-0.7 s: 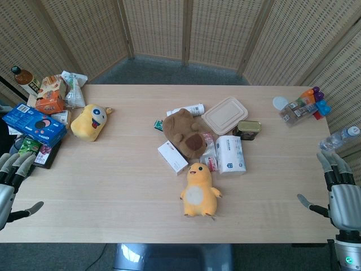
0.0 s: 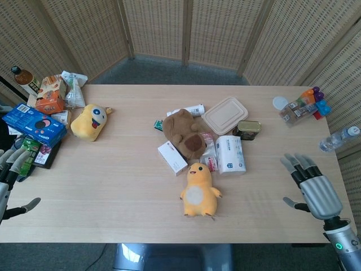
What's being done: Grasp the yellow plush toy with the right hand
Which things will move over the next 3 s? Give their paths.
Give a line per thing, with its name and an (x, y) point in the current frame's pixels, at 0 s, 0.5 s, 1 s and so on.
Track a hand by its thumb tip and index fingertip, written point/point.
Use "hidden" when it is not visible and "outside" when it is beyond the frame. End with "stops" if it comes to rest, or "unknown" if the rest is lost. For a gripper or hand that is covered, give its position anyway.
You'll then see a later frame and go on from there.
yellow plush toy with white belly: (200, 191) (200, 191) (200, 191) (200, 191) (206, 192) (218, 190) (221, 186)
right hand: (284, 198)/(281, 159) (264, 203)/(236, 180) (237, 208)/(206, 194) (215, 209)/(186, 204) (212, 211)/(189, 211) (216, 210)/(199, 212) (218, 208)/(201, 210)

